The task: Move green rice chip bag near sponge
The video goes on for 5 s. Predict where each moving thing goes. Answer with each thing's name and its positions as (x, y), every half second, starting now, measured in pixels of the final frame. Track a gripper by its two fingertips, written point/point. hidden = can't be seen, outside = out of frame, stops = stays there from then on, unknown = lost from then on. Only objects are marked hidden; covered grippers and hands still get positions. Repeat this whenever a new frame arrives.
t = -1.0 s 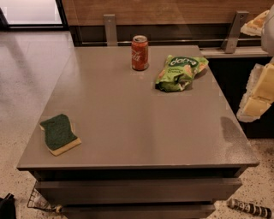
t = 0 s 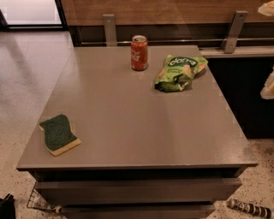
robot gripper: (259, 10)/(263, 97) (260, 6)/(264, 89) (261, 3)/(264, 80) (257, 0)/(263, 74) (243, 0)/(259, 73) (201, 18)/(236, 76) (181, 29)/(221, 79) (172, 38)/(209, 83) (163, 46)/(197, 86) (162, 60)/(193, 93) (162, 68)/(189, 94)

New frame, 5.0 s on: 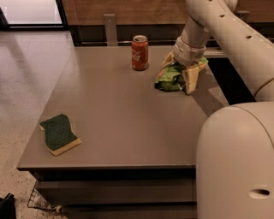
green rice chip bag: (180, 73) (179, 72) (179, 72) (178, 71) (178, 65) (181, 57) (170, 62) (153, 75) (132, 87) (116, 92) (110, 94)
robot gripper: (162, 68)/(189, 94) (165, 70)/(185, 90) (166, 71)/(183, 89) (165, 70)/(182, 88) (166, 64)/(182, 83) (167, 58)/(187, 77) (157, 63)/(182, 85) (140, 73)/(173, 99) (119, 87)/(156, 114) (103, 96)/(142, 119) (97, 99)/(137, 121)

